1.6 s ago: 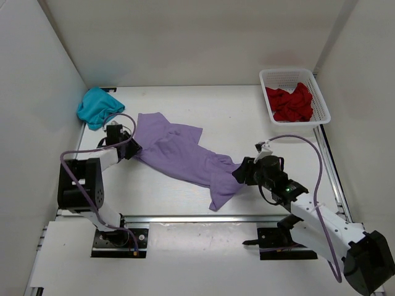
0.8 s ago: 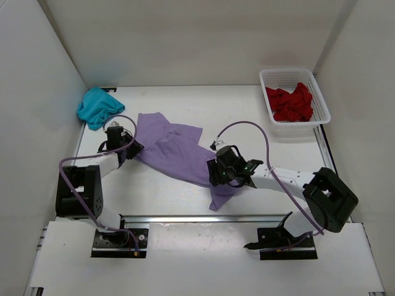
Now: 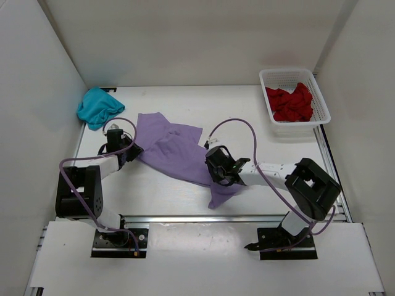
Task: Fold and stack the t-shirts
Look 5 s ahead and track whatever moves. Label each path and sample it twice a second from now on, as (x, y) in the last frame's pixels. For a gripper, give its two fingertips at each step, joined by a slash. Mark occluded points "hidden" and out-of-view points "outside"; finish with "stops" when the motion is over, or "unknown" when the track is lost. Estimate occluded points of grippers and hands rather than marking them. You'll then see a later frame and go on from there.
purple t-shirt: (185, 157) (185, 156) (185, 155) (185, 154) (185, 154) (186, 155) (186, 154) (186, 154) (186, 154) (196, 149) (197, 124)
robot's left gripper: (139, 152)/(142, 149) (135, 154)/(140, 149) (130, 158)/(137, 150) (140, 156)/(142, 154) (144, 150)/(148, 146) (150, 142)/(150, 142) (150, 123)/(156, 119) (130, 154)/(135, 148) (134, 147)/(134, 147) (144, 115)/(144, 115) (96, 75)/(96, 75)
robot's right gripper: (213, 174)/(213, 174) (233, 161)/(233, 161) (239, 170)/(239, 170) (237, 170)/(237, 170) (236, 172)/(236, 172) (237, 170)/(237, 170) (238, 167)/(238, 167) (237, 167)/(237, 167) (238, 166)/(238, 166) (250, 147)/(250, 147) (285, 81)/(285, 81)

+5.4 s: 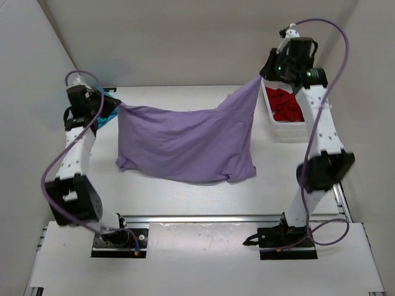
purple t-shirt: (191, 139) (200, 63) (202, 66) (199, 110) (197, 142) (199, 144) (201, 146) (199, 103) (193, 23) (191, 96) (190, 134)
robot's left gripper: (119, 100)/(119, 100) (93, 23)/(93, 23) (89, 47)/(89, 47) (118, 142)/(118, 142) (123, 118)/(123, 118) (72, 42)/(72, 42) (106, 75)/(106, 75) (106, 41)/(106, 41) outside (111, 124)/(111, 124) (122, 150)/(122, 150)
robot's right gripper: (262, 71)/(262, 71) (317, 2)/(317, 2) (315, 44)/(315, 44) (283, 144)/(283, 144) (300, 111)/(300, 111) (338, 21)/(338, 21) (309, 31)/(309, 31) (285, 21)/(285, 21) outside (280, 125)/(280, 125) (272, 163)/(272, 163)

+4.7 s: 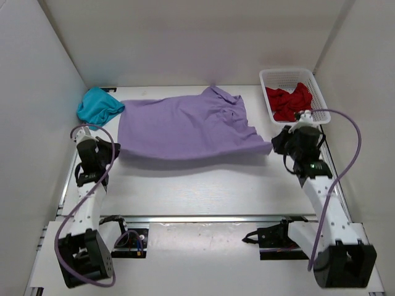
purple t-shirt: (190, 126) (191, 139) (191, 140) (190, 134) (189, 132) stops
robot's left gripper: (118, 144)/(118, 144) (124, 156)/(124, 156) (124, 161)/(124, 161) (117, 152)/(117, 152) (118, 151)/(118, 149) (118, 153)/(121, 145) (125, 170)/(128, 161) (132, 167)/(132, 166) (129, 163)/(129, 163) (126, 163)/(127, 160) (142, 152)/(146, 146)
robot's right gripper: (274, 139)/(274, 139) (269, 168)/(269, 168) (258, 157)/(258, 157) (259, 128)/(259, 128) (255, 117)/(255, 117) (252, 117)/(255, 119) (262, 154)/(266, 157) (259, 152)/(261, 153) (260, 144)/(260, 144) (257, 138)/(259, 139) (254, 130)/(254, 130)

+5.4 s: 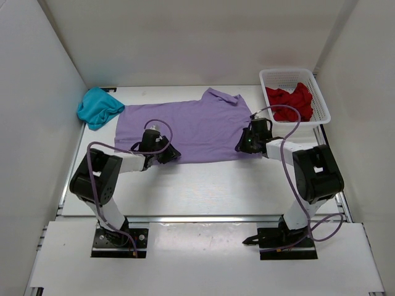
purple t-shirt: (188, 130) (187, 142) (191, 148) (191, 149) (191, 149) (191, 149) (191, 149) (193, 152) stops
robot's left gripper: (175, 156)/(180, 153) (175, 172)/(179, 169) (170, 171)/(176, 168) (170, 174)/(177, 171) (172, 175)/(179, 173) (178, 170)/(185, 168) (189, 178)/(195, 176) (186, 181)/(192, 179) (181, 176)/(187, 174) stops
robot's right gripper: (236, 147)/(236, 147) (245, 165)/(245, 165) (239, 141)/(239, 141) (229, 146)/(233, 146) (228, 143)/(228, 143) (224, 140)/(233, 139) (234, 163)/(234, 163) (238, 159)/(242, 159) (243, 116)/(246, 117) (241, 115)/(244, 117) (241, 119)/(243, 120)

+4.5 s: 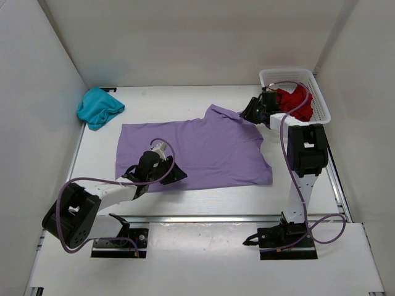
robot's left gripper: (181, 177)/(187, 175) (181, 178)/(188, 176) (183, 178)/(189, 177) (183, 179)/(189, 178) (182, 179)/(189, 177) (182, 178)/(189, 176) (180, 173)/(186, 171) (146, 122)/(151, 118) (118, 125)/(123, 120) stops
robot's right gripper: (241, 115)/(244, 116) (241, 118)/(243, 120) (241, 119)/(243, 121) (242, 114)/(244, 115) (242, 115)/(244, 116) (242, 116)/(243, 117) (241, 117)/(241, 117) (238, 110)/(238, 110) (236, 113)/(236, 113) stops

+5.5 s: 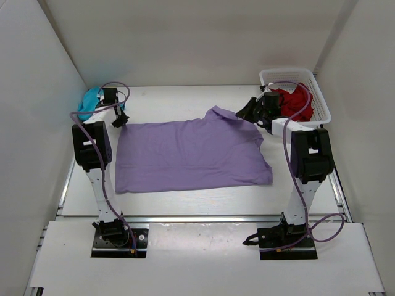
purple t-shirt: (193, 152) (193, 152) (193, 155) (193, 162) stops
robot's left gripper: (121, 124)/(124, 123) (124, 124)/(124, 124) (116, 125)/(116, 125) (113, 136)/(113, 136) (113, 153)/(114, 152) (122, 143)/(127, 138) (179, 158)/(185, 156) (182, 162)/(188, 160) (182, 162)/(188, 161) (182, 162)/(188, 160) (185, 154)/(191, 152)
robot's right gripper: (237, 113)/(237, 113) (240, 110)/(240, 110) (248, 124)/(248, 124) (263, 143)/(263, 143) (263, 158)/(263, 158) (258, 155)/(258, 155) (232, 144)/(235, 145) (229, 148)/(229, 148) (225, 152)/(225, 152) (218, 171)/(218, 171) (228, 158)/(228, 158)

